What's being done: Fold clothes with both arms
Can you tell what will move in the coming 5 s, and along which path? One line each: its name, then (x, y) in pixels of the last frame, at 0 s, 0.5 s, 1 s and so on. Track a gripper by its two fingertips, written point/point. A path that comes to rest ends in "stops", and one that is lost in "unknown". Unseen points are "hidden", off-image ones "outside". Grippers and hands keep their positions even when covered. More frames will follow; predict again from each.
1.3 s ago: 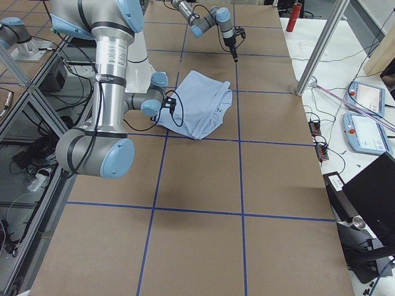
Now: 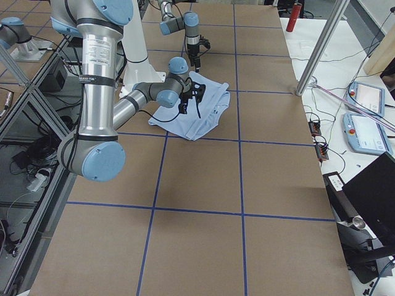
light blue shirt: (193, 106) (193, 106) (193, 106) (193, 106) (193, 106) (194, 106) (198, 104) (202, 102) (220, 94) (226, 91) (229, 90)
robot's left gripper: (193, 67)/(197, 72) (184, 71)/(189, 77) (187, 71)/(191, 77) (187, 72)/(192, 77) (189, 74)/(191, 76) (191, 75)/(191, 75) (197, 72)/(197, 72) (217, 69)/(217, 70) (244, 67)/(244, 67) (259, 69)/(259, 69) (263, 70)/(263, 71)
robot's right gripper: (191, 99)/(186, 113) (198, 95)/(192, 109) stops

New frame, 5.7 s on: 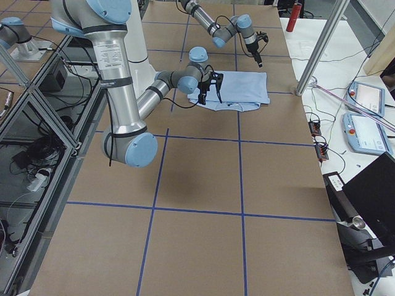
robot's left gripper: (257, 61)/(260, 67) (247, 51)/(249, 57) (244, 49)/(246, 55) (243, 50)/(245, 56) (243, 50)/(245, 56) (243, 50)/(245, 56) (243, 51)/(245, 57) (241, 53)/(243, 59) stops
robot's right gripper: (208, 91)/(204, 104) (210, 87)/(209, 98) (207, 87)/(207, 96) (208, 91)/(209, 99) (209, 94)/(209, 101) (208, 97)/(208, 104) (209, 99)/(210, 105) (212, 103)/(213, 109) (214, 107)/(216, 113) (217, 96)/(219, 102) (220, 95)/(222, 102)

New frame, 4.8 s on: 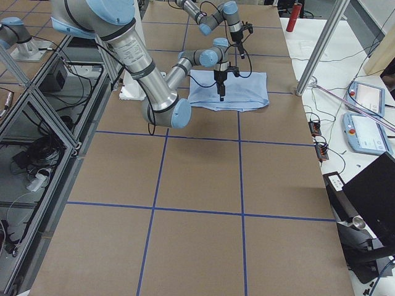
robot's right gripper: (219, 95)/(222, 101) (219, 96)/(222, 103) (218, 99)/(221, 106) (218, 100)/(221, 107) (221, 102)/(224, 109) (223, 107)/(226, 114) (227, 98)/(229, 105) (234, 94)/(237, 101) (241, 98)/(245, 106) (245, 102)/(249, 109) (250, 107)/(255, 114)

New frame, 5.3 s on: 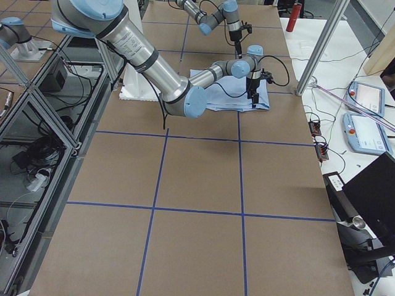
robot's left gripper: (239, 55)/(240, 60) (217, 53)/(220, 56) (195, 64)/(201, 69) (187, 69)/(193, 74) (189, 69)/(195, 74) (189, 70)/(195, 74) (189, 70)/(194, 74) (191, 72)/(194, 74) (192, 72)/(192, 72) stops
robot's right gripper: (249, 100)/(253, 108) (234, 89)/(237, 100) (218, 84)/(219, 96) (215, 84)/(216, 96) (215, 84)/(216, 96) (215, 84)/(216, 97) (215, 85)/(216, 97) (215, 85)/(216, 97) (215, 85)/(215, 97) (207, 84)/(202, 95) (196, 89)/(191, 99)

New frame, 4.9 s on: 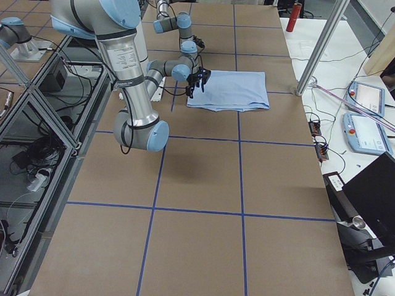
light blue shirt: (228, 90) (228, 90) (228, 90) (228, 90) (229, 90) (229, 90) (229, 90) (222, 90) (214, 89) (214, 89) (219, 90)
robot's left gripper: (191, 71)/(191, 71) (191, 71)/(191, 71) (190, 71)/(191, 71) (190, 71)/(191, 71) (190, 71)/(191, 71) (190, 71)/(191, 71) (190, 71)/(191, 71) (189, 69)/(189, 69) (177, 61)/(177, 61) (179, 59)/(179, 59) (209, 61)/(209, 61)
robot's right gripper: (198, 88)/(192, 98) (194, 94)/(189, 104) (195, 98)/(189, 107) (195, 99)/(189, 108) (194, 99)/(190, 107) (194, 100)/(193, 102) (195, 99)/(195, 100) (193, 94)/(193, 95) (181, 87)/(181, 88) (188, 87)/(188, 87) (216, 88)/(216, 89)

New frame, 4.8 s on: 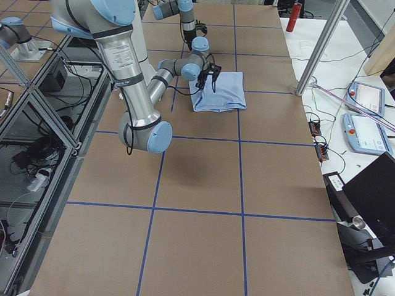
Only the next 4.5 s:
light blue shirt: (217, 90) (221, 91) (224, 91) (227, 92) stops
robot's left gripper: (194, 58)/(194, 59) (219, 63)/(220, 63) (237, 65)/(238, 66) (249, 60)/(254, 65) (248, 52)/(251, 58) (246, 47)/(249, 53) (246, 47)/(249, 52) (245, 47)/(248, 52) (247, 36)/(248, 41) (247, 6)/(244, 13)
robot's right gripper: (203, 88)/(203, 89) (225, 91)/(225, 91) (239, 95)/(238, 96) (253, 94)/(247, 103) (249, 86)/(244, 97) (230, 87)/(229, 96) (235, 92)/(236, 101) (246, 93)/(247, 102) (260, 101)/(262, 111) (260, 138)/(264, 154)

